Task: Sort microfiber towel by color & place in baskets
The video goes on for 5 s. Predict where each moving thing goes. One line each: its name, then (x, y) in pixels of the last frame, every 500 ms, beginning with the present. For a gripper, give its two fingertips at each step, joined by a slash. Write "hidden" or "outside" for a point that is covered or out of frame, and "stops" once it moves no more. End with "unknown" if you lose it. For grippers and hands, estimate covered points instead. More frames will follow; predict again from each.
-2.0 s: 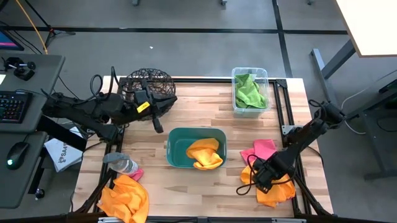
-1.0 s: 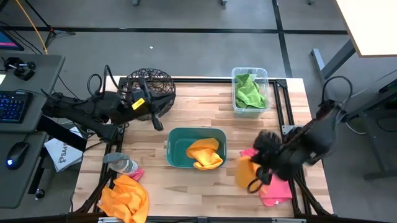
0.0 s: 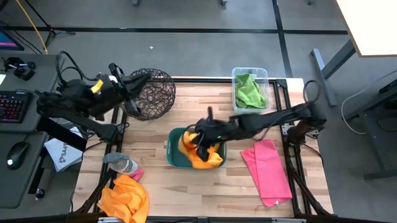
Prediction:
orange microfiber towel: (125, 199) (125, 199) (125, 199) (125, 199) (125, 199) (125, 200) (124, 200) (125, 200) (138, 191) (192, 139) (196, 138)
robot's left gripper: (149, 75)/(149, 75) (149, 76)/(149, 77) (169, 98)/(170, 104) (177, 169)/(175, 174) (150, 194)/(145, 203) (149, 201)/(139, 212) (147, 195)/(138, 205) (149, 191)/(142, 199) (150, 194)/(149, 194) (183, 118)/(183, 118) (187, 129)/(187, 129)
robot's right gripper: (191, 141)/(191, 141) (194, 153)/(195, 151) (204, 150)/(206, 137) (224, 136)/(228, 123) (224, 133)/(229, 120) (224, 133)/(229, 120) (224, 133)/(229, 120) (225, 134)/(230, 121) (227, 135)/(231, 122) (225, 126)/(229, 114) (234, 113)/(240, 102)

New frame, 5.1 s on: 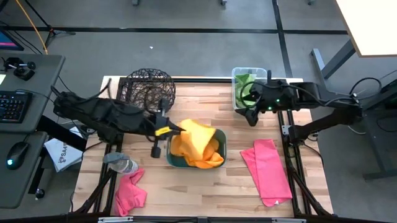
orange microfiber towel: (194, 140) (196, 142) (199, 146) (201, 151) (201, 152) (201, 152) (202, 152) (202, 150) (200, 146) stops
robot's left gripper: (186, 131)/(186, 131) (181, 111)/(181, 111) (202, 137)/(202, 137) (201, 139)/(201, 139) (200, 146)/(200, 147) (194, 132)/(194, 141) (204, 157)/(201, 164) (206, 156)/(206, 156) (205, 150)/(205, 150) (196, 138)/(196, 143) (179, 118)/(179, 125)
robot's right gripper: (235, 110)/(242, 99) (237, 106)/(244, 96) (237, 106)/(244, 96) (236, 105)/(244, 95) (236, 110)/(243, 101) (230, 119)/(237, 111) (231, 128)/(237, 119) (231, 128)/(238, 119) (234, 136)/(240, 127) (255, 148)/(264, 139) (259, 168)/(269, 164)

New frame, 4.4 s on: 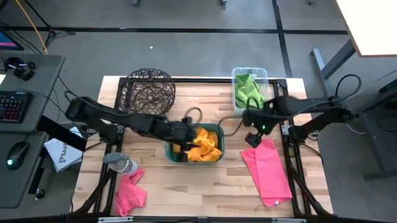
pink microfiber towel: (267, 172) (267, 171) (267, 171) (250, 158) (208, 128) (165, 98) (152, 97) (153, 98) stops
robot's left gripper: (201, 142)/(201, 146) (182, 120)/(182, 128) (167, 105)/(165, 114) (137, 87)/(133, 96) (143, 91)/(141, 100) (143, 91)/(140, 100) (143, 91)/(140, 100) (144, 91)/(141, 100) (149, 96)/(146, 105) (150, 98)/(147, 106) (151, 91)/(149, 99)
robot's right gripper: (250, 141)/(259, 131) (260, 169)/(271, 164) (259, 165)/(267, 162) (257, 153)/(257, 153) (224, 90)/(224, 90) (170, 89)/(170, 89) (149, 85)/(149, 85) (157, 92)/(163, 85) (146, 103)/(152, 95) (149, 104)/(156, 99) (151, 94)/(159, 92)

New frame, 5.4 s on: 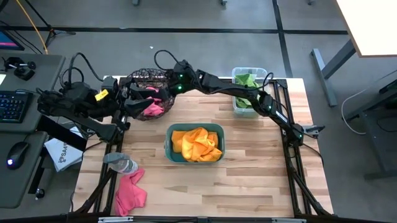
pink microfiber towel: (130, 192) (130, 192) (130, 192) (130, 192) (130, 192) (130, 192) (130, 192) (130, 192) (128, 192) (136, 193) (158, 133)
robot's left gripper: (155, 92)/(154, 99) (181, 116)/(181, 123) (159, 168)/(160, 174) (148, 180)/(147, 187) (141, 187)/(137, 193) (145, 192)/(141, 198) (145, 195)/(142, 200) (146, 194)/(143, 199) (143, 188)/(138, 197) (141, 191)/(141, 192) (166, 143)/(166, 143)
robot's right gripper: (152, 96)/(158, 94) (197, 84)/(204, 74) (234, 78)/(244, 67) (233, 85)/(243, 73) (234, 90)/(243, 77) (238, 87)/(248, 75) stops

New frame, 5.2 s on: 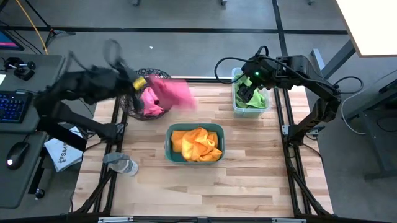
pink microfiber towel: (171, 93) (162, 95) (153, 97) stops
robot's left gripper: (157, 86)/(157, 86) (151, 75)/(151, 75) (148, 76)/(148, 76) (148, 85)/(148, 85) (151, 87)/(152, 87) (152, 88)/(156, 90) (154, 83)/(159, 85) (164, 86)/(166, 90) (170, 94)/(171, 99) stops
robot's right gripper: (239, 86)/(249, 75) (238, 86)/(248, 75) (238, 86)/(249, 75) (240, 84)/(251, 73) (239, 86)/(249, 75) (239, 87)/(249, 75) (238, 89)/(248, 77) (242, 98)/(250, 85) (254, 99)/(261, 86) (264, 121)/(271, 111) (249, 131)/(250, 127)

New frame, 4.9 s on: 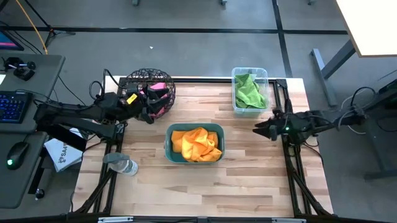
robot's left gripper: (169, 90)/(170, 97) (173, 99)/(174, 107) (171, 105)/(172, 110) (172, 108)/(172, 113) (168, 116)/(167, 117) (163, 118)/(163, 118) (162, 120)/(162, 120) (161, 120)/(161, 120) (156, 123)/(156, 123) (154, 127)/(154, 127) (159, 126)/(159, 126)
robot's right gripper: (253, 130)/(256, 126) (244, 131)/(244, 127) (244, 132)/(244, 126) (244, 132)/(244, 126) (244, 134)/(244, 128) (244, 134)/(244, 128) (244, 134)/(244, 128) (244, 136)/(244, 130) (245, 141)/(245, 135) (247, 145)/(247, 137) (247, 145)/(247, 137)

